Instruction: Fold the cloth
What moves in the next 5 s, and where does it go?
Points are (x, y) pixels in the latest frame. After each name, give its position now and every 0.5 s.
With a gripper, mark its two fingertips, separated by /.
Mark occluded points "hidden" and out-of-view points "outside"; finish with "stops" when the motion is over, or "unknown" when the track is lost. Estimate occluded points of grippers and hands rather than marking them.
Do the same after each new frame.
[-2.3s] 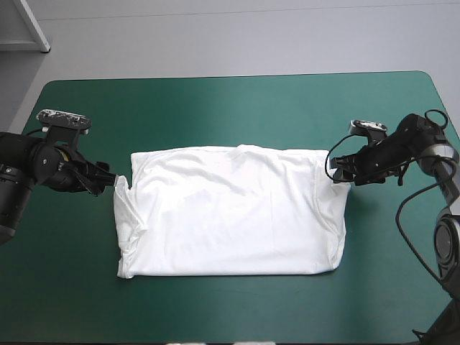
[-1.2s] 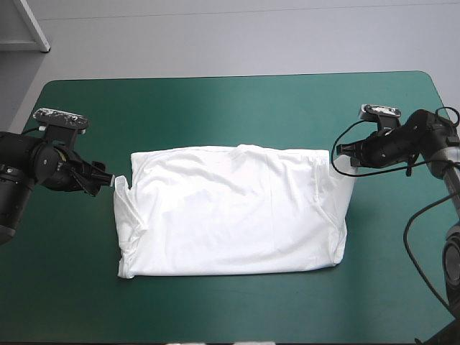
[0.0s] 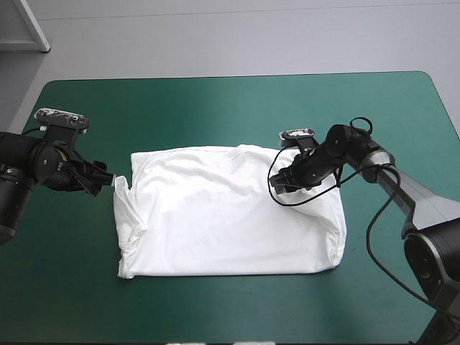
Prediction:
left gripper: (115, 180)/(106, 166) (115, 176)/(106, 164) (113, 180)/(105, 170) (116, 186)/(116, 175) (116, 191)/(123, 176) (119, 178)/(126, 169) (165, 185)/(165, 179) (178, 174)/(170, 164) (150, 183)/(143, 171) (122, 237)/(118, 223) (131, 264)/(128, 250)
right gripper: (276, 190)/(270, 180) (293, 166)/(279, 157) (312, 170)/(297, 166) (317, 176)/(308, 190) (320, 173)/(311, 190) (320, 170)/(311, 188) (320, 170)/(310, 188) (320, 173)/(311, 192) (326, 205)/(316, 223) (333, 242)/(323, 259) (333, 242)/(323, 260)

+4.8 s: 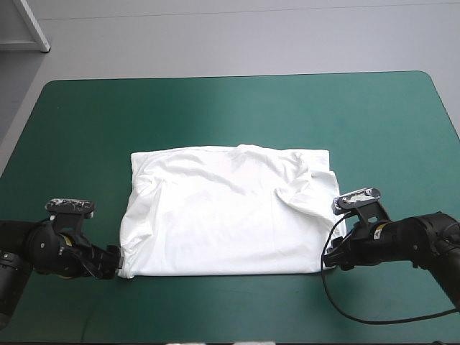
white cloth: (232, 211) (232, 211) (232, 211) (232, 211) (231, 211) (231, 206) (228, 190) (233, 171) stops
left gripper: (123, 264)/(119, 249) (143, 263)/(140, 251) (162, 262)/(147, 268) (166, 261)/(146, 267) (169, 259)/(146, 265) (164, 248)/(144, 255) (164, 215)/(145, 221) (172, 163)/(156, 167) (176, 151)/(164, 153) (173, 139)/(165, 132) (199, 148)/(189, 142)
right gripper: (333, 243)/(323, 260) (332, 241)/(323, 259) (332, 245)/(323, 262) (319, 258)/(309, 257) (305, 262)/(291, 260) (305, 251)/(292, 251) (299, 213)/(287, 214) (288, 161)/(276, 163) (283, 152)/(273, 156) (283, 129)/(274, 139) (312, 139)/(303, 143)

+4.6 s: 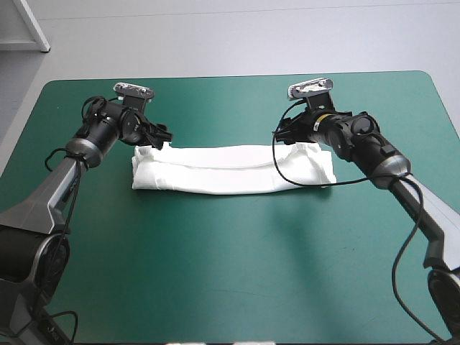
white cloth: (234, 169) (234, 169) (234, 168) (233, 167) (232, 167) (229, 164) (223, 161) (216, 157) (200, 156) (177, 164) (171, 166)
left gripper: (172, 137)/(165, 129) (204, 150)/(193, 145) (235, 163)/(221, 162) (242, 166)/(228, 165) (244, 166)/(229, 166) (239, 164)/(225, 163) (225, 158)/(212, 156) (211, 153)/(200, 149) (185, 151)/(173, 140) (138, 193)/(117, 171) (130, 200)/(107, 174)
right gripper: (283, 125)/(275, 137) (318, 142)/(308, 145) (352, 159)/(342, 153) (342, 159)/(331, 158) (322, 156)/(310, 163) (304, 151)/(292, 160) (287, 144)/(277, 146) (271, 136)/(263, 133) (226, 138)/(218, 133) (160, 157)/(146, 156) (177, 142)/(165, 144)

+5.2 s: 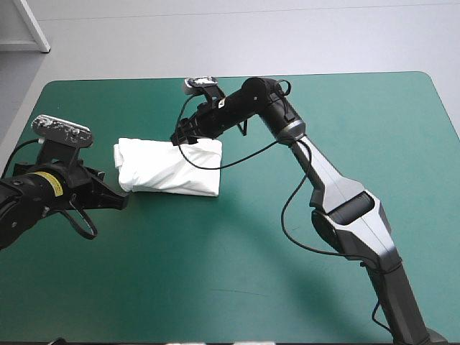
white cloth: (170, 166) (169, 166) (168, 166) (216, 153) (274, 137) (333, 121) (344, 120) stops
left gripper: (127, 202)/(104, 175) (130, 203)/(107, 177) (130, 203)/(108, 177) (128, 202)/(106, 176) (126, 202)/(103, 174) (123, 202)/(100, 173) (122, 202)/(99, 172) (127, 187)/(104, 152) (136, 169)/(114, 129) (145, 201)/(126, 164) (152, 225)/(134, 188)
right gripper: (182, 137)/(171, 140) (216, 147)/(210, 136) (202, 162)/(199, 148) (246, 150)/(240, 137) (305, 132)/(294, 120) (364, 114)/(348, 103) (382, 105)/(368, 91) (402, 92)/(384, 77) (419, 114)/(395, 115) (403, 197)/(379, 227) (395, 219)/(369, 254)

